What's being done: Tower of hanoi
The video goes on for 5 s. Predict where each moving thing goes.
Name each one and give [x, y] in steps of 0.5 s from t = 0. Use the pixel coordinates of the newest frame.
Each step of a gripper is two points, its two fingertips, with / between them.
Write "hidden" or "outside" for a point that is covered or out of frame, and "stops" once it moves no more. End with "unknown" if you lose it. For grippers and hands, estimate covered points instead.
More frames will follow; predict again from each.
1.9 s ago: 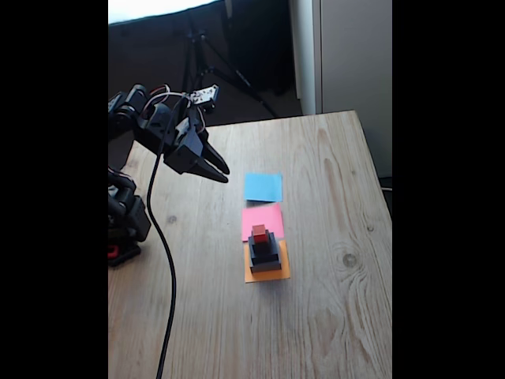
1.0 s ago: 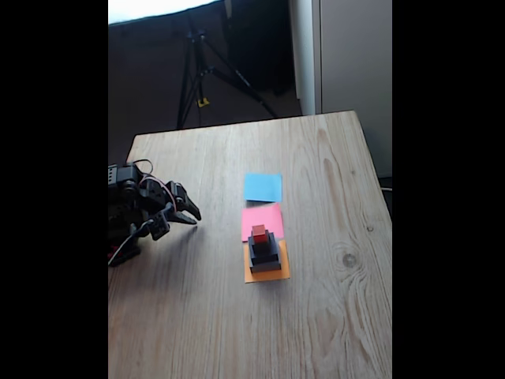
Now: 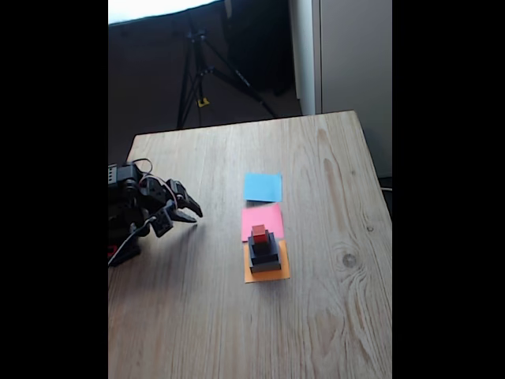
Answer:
black robot gripper: [196, 221]/[202, 216] [199, 214]/[203, 208] [218, 177]/[224, 164] [225, 192]/[230, 173] [232, 208]/[237, 183] [239, 224]/[246, 196] [249, 242]/[256, 212] [256, 244]/[262, 215] [259, 244]/[265, 215] [263, 243]/[267, 215] [265, 243]/[268, 217]

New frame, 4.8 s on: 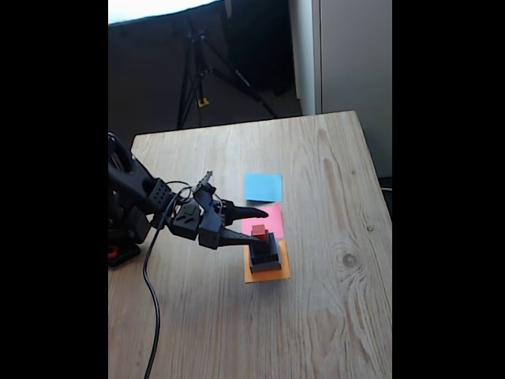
small red cube: [260, 234] [259, 232] [259, 231] [259, 230] [258, 225] [249, 204] [227, 171] [211, 150] [219, 178] [235, 202] [243, 211]
black robot gripper: [265, 243]/[268, 215] [265, 242]/[267, 221] [265, 241]/[265, 225] [264, 240]/[263, 226] [263, 235]/[262, 220] [252, 214]/[251, 199] [229, 181]/[229, 167] [212, 160]/[213, 148] [219, 187]/[220, 176] [237, 210]/[238, 199] [246, 219]/[246, 208]

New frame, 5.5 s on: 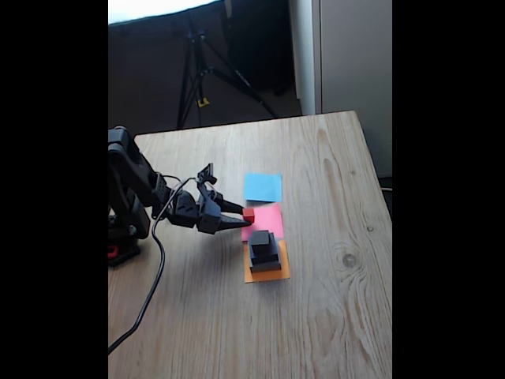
black robot gripper: [252, 223]/[251, 212] [258, 229]/[256, 217] [258, 229]/[256, 217] [260, 227]/[258, 212] [262, 218]/[261, 203] [254, 212]/[253, 204] [236, 194]/[236, 188] [223, 184]/[223, 178] [216, 187]/[219, 177] [234, 228]/[241, 201] [242, 236]/[249, 208]

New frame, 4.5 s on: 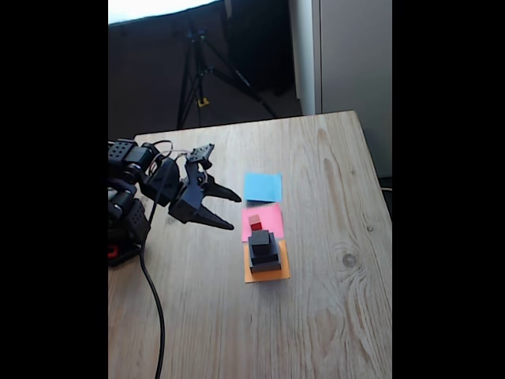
small black cube: [261, 241] [261, 241] [261, 241] [261, 241] [261, 241] [261, 241] [261, 241] [260, 239] [259, 227] [243, 195] [223, 162]
black robot gripper: [234, 228]/[241, 201] [242, 236]/[249, 208] [250, 244]/[256, 216] [257, 250]/[264, 222] [261, 250]/[266, 223] [262, 250]/[267, 226] [262, 250]/[265, 230] [262, 247]/[264, 230] [261, 236]/[262, 218] [245, 204]/[246, 186] [225, 172]/[226, 157]

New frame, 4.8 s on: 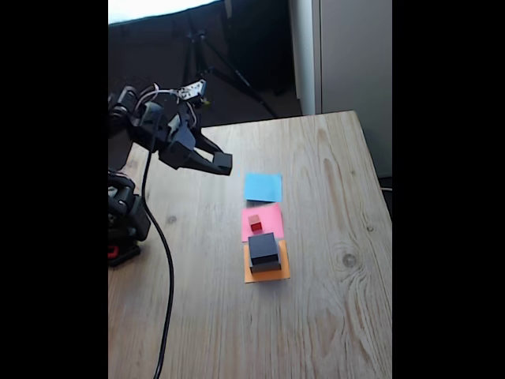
small black cube: [223, 163] [223, 161] [224, 158] [228, 159] [241, 174] [250, 185] [253, 188] stops
black robot gripper: [225, 173]/[226, 157] [226, 170]/[226, 156] [227, 166]/[226, 155] [231, 166]/[228, 157] [245, 180]/[242, 171] [255, 190]/[251, 181] [258, 193]/[252, 183] [258, 193]/[252, 180] [258, 193]/[251, 175] [252, 178]/[246, 168] [233, 174]/[231, 171]

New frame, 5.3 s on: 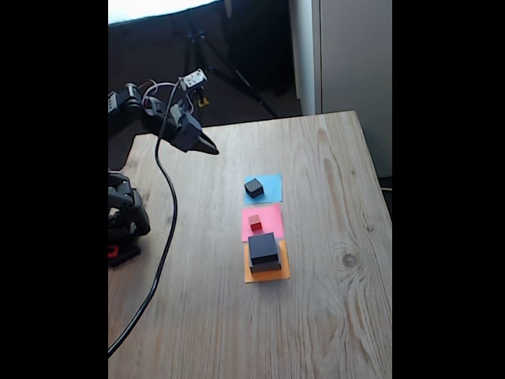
black robot gripper: [219, 153]/[217, 149] [189, 137]/[189, 132] [204, 174]/[205, 159] [224, 205]/[224, 184] [239, 224]/[239, 200] [245, 228]/[244, 205] [252, 230]/[250, 207] [256, 228]/[253, 206] [259, 229]/[256, 207] [260, 228]/[257, 209] [259, 228]/[257, 213]

